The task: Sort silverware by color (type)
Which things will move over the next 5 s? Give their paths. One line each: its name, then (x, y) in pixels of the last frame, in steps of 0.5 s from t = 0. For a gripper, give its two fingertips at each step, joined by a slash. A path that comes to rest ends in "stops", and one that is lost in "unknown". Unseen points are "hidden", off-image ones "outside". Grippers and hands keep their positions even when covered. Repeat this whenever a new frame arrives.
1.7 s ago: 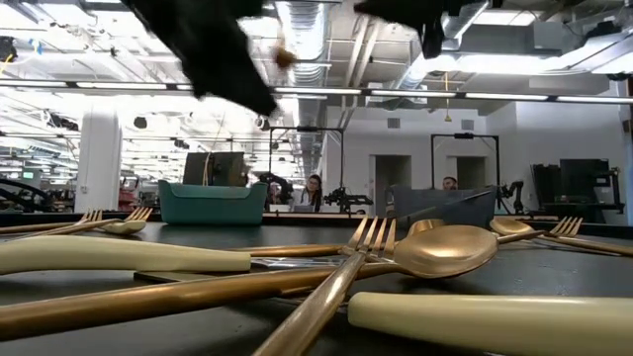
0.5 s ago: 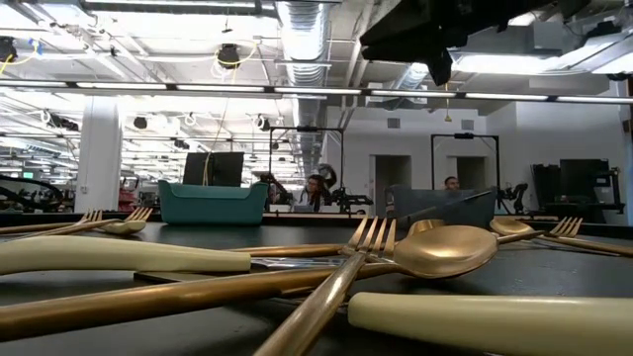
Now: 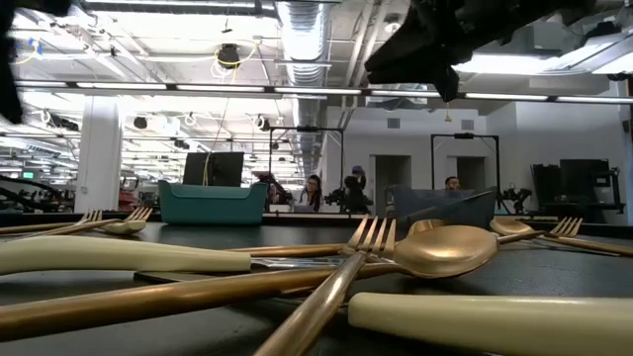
large gold spoon: (267, 281) (265, 281) (262, 282) (264, 282) (266, 283) (248, 285) (230, 291) (220, 299) stops
gold fork: (329, 292) (327, 292) (324, 292) (316, 292) (310, 292) (298, 292) (280, 292) (266, 292) stops
gold fork: (351, 246) (351, 246) (351, 246) (351, 246) (351, 246) (351, 246) (355, 246) (361, 245) stops
left gripper: (16, 123)/(22, 113) (134, 119)/(140, 105) (252, 115)/(258, 98) (323, 114)/(328, 94) (322, 116)/(328, 97) (321, 121)/(327, 102) (315, 129)/(322, 112) (307, 136)/(315, 122) (301, 142)/(310, 128) stops
right gripper: (369, 80)/(365, 65) (413, 147)/(404, 126) (458, 215)/(443, 186) (489, 255)/(466, 227) (507, 249)/(460, 232) (469, 252)/(478, 246) (413, 253)/(479, 253) (396, 234)/(463, 237) (468, 190)/(474, 188) (514, 230)/(519, 227) (514, 234)/(519, 231)

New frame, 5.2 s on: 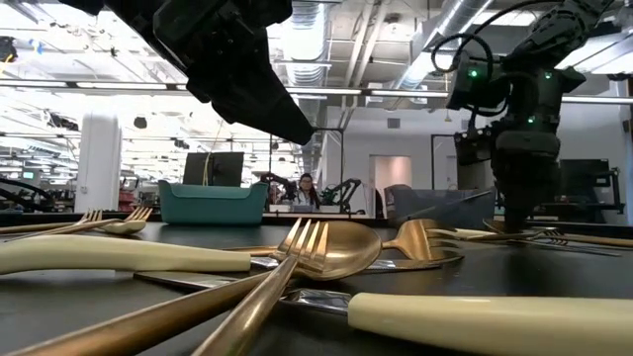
gold spoon: (554, 235) (539, 232) (488, 194) (461, 144) (434, 94) (405, 61) (381, 59) (345, 59) (271, 116) (226, 163) hidden
gold fork: (510, 236) (493, 236) (450, 201) (471, 216) (492, 231) (504, 240) stops
cream-handled knife: (509, 241) (500, 240) (494, 240) stops
left gripper: (305, 145)/(314, 132) (306, 145)/(315, 132) (318, 142)/(327, 132) (346, 100)/(355, 85) (373, 58)/(382, 39) (391, 31)/(399, 10) (390, 32)/(395, 15) (349, 79)/(355, 72) (267, 128)/(273, 124) (229, 171)/(234, 168) (247, 173)/(252, 170)
right gripper: (511, 234)/(517, 231) (494, 228)/(500, 225) (446, 156)/(453, 158) (432, 96)/(439, 97) (418, 36)/(424, 37) outside outside (401, 15)/(404, 14) (375, 81)/(376, 74) (378, 105)/(378, 98) (377, 110)/(376, 103)

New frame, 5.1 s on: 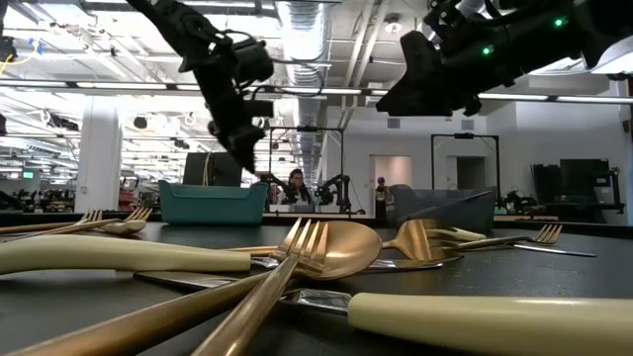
left gripper: (250, 173)/(255, 170) (301, 148)/(307, 143) (329, 128)/(337, 121) (324, 149)/(334, 141) (323, 169)/(333, 162) (323, 176)/(334, 169) (323, 176)/(334, 169) (299, 49)/(310, 39) (289, 86)/(299, 79) (295, 108)/(304, 102) (295, 108)/(304, 101)
right gripper: (377, 111)/(376, 104) (372, 110)/(369, 103) (373, 111)/(366, 94) (381, 128)/(375, 112) (386, 137)/(379, 122) (387, 143)/(378, 128) (387, 148)/(378, 133) (416, 119)/(407, 108) (447, 172)/(436, 166) (445, 205)/(430, 200) (450, 238)/(423, 234)

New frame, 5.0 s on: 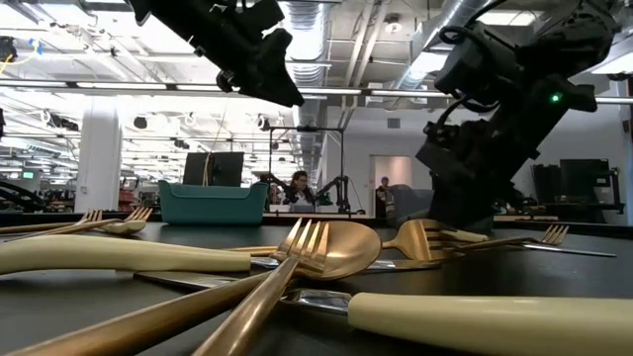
gold fork: (508, 241) (504, 240) (527, 243) (549, 247) stops
cream-handled knife: (500, 242) (500, 240) (477, 194) (455, 147) (454, 148) (459, 161) (460, 178) (449, 203) stops
left gripper: (295, 108)/(304, 101) (294, 112)/(303, 106) (290, 119)/(298, 113) (286, 127)/(294, 120) (285, 129)/(292, 123) (284, 130)/(292, 124) (286, 136)/(294, 131) (297, 157)/(306, 152) (306, 143)/(315, 136) (304, 119)/(314, 111) (297, 108)/(308, 95)
right gripper: (450, 238)/(423, 234) (435, 235)/(423, 232) (425, 189)/(416, 186) (415, 143)/(408, 139) (418, 147)/(412, 143) (424, 164)/(418, 160) (427, 179)/(421, 176) (419, 180)/(412, 176) (432, 162)/(420, 157) (501, 189)/(477, 192) (567, 235)/(536, 234)

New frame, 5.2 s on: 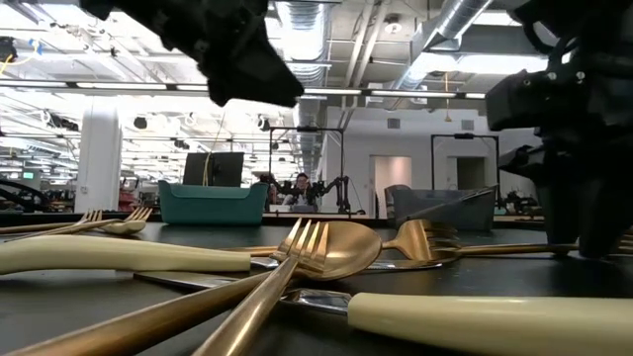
gold fork: (554, 247) (507, 215) (420, 163) (392, 156) (390, 152) (357, 155) hidden hidden (22, 114) (15, 165) hidden
left gripper: (294, 107)/(304, 91) (284, 103)/(296, 88) (312, 103)/(322, 91) (344, 139)/(349, 123) (349, 154)/(350, 136) (317, 169)/(320, 159) outside outside outside outside (2, 135)/(18, 119)
right gripper: (591, 258)/(560, 253) (516, 222)/(505, 218) (410, 166)/(403, 159) (376, 159)/(369, 152) (374, 157)/(368, 148) (348, 108)/(343, 94) (340, 92)/(333, 77) (346, 102)/(336, 90) (344, 101)/(335, 88) (335, 103)/(331, 87) (326, 120)/(323, 101)

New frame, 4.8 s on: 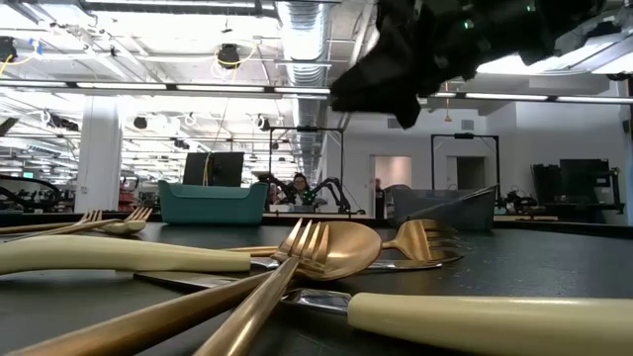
left gripper: (2, 135)/(18, 119) outside (103, 86)/(114, 76) (118, 113)/(131, 104) (138, 147)/(153, 139) (157, 180)/(175, 174) (195, 159)/(214, 151) (215, 157)/(235, 150) (224, 170)/(244, 163) stops
right gripper: (331, 108)/(329, 89) (318, 137)/(314, 119) (319, 138)/(314, 119) (326, 148)/(320, 130) (334, 160)/(326, 143) (342, 172)/(333, 156) (449, 187)/(440, 178) outside outside outside outside

